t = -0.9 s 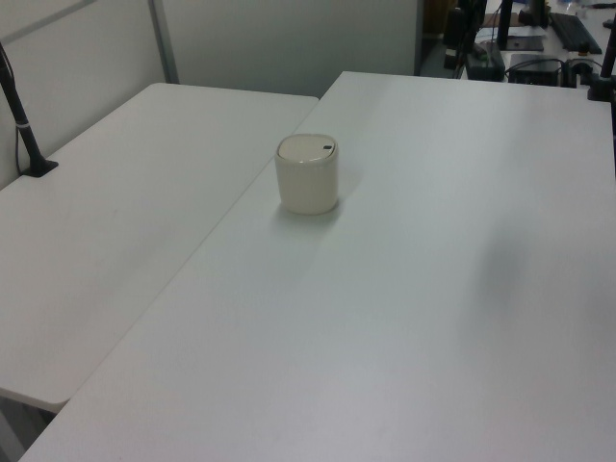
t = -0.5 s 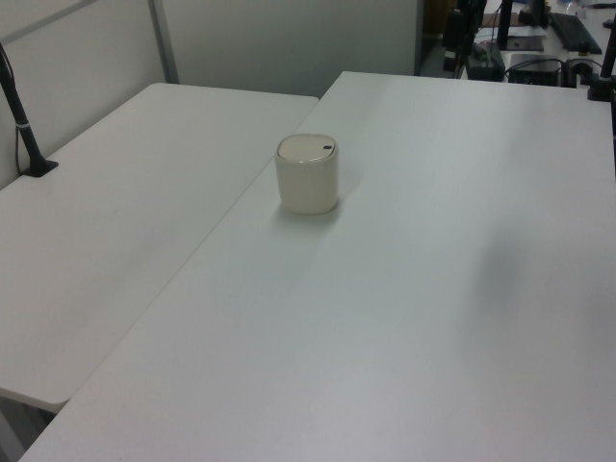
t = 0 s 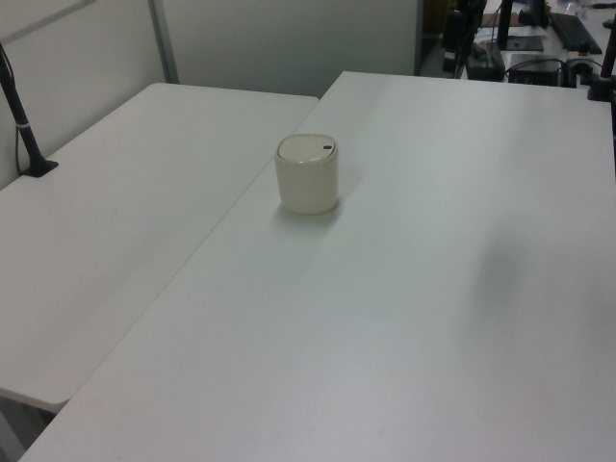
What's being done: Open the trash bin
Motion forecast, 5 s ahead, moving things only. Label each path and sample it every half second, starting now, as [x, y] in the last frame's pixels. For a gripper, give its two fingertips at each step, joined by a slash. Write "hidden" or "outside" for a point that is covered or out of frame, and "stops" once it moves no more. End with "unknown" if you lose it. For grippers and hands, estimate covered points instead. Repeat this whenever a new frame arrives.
cream trash bin lid: [304, 147] [304, 147] [304, 147] [304, 147] [304, 147] [304, 147] [304, 147] [304, 147] [304, 147] [301, 140] [286, 126]
gripper: [463, 56]/[448, 72] [463, 56]/[449, 72] [448, 63]/[437, 79] [388, 80]/[383, 84] [352, 95]/[352, 95] [341, 115]/[340, 115] [328, 141]/[328, 141] [324, 143]/[323, 142] [322, 146]/[322, 146] [322, 143]/[321, 143] [329, 95]/[329, 95]

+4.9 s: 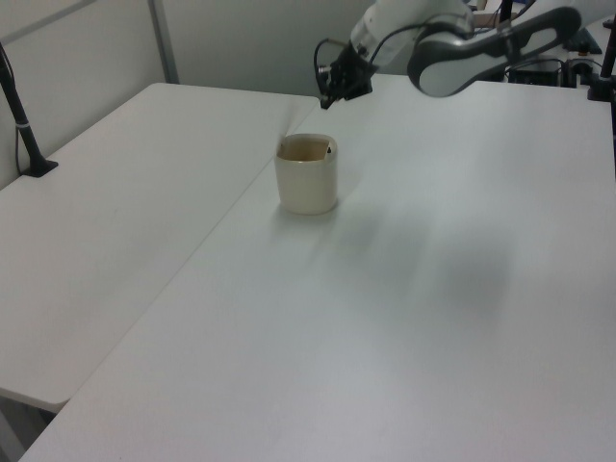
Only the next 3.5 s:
gripper: [324, 105]/[324, 105] [344, 77]/[344, 76] [384, 80]/[384, 80] [430, 85]/[429, 85] [465, 67]/[459, 75] [467, 57]/[450, 72] [457, 59]/[436, 71] [469, 60]/[458, 75]

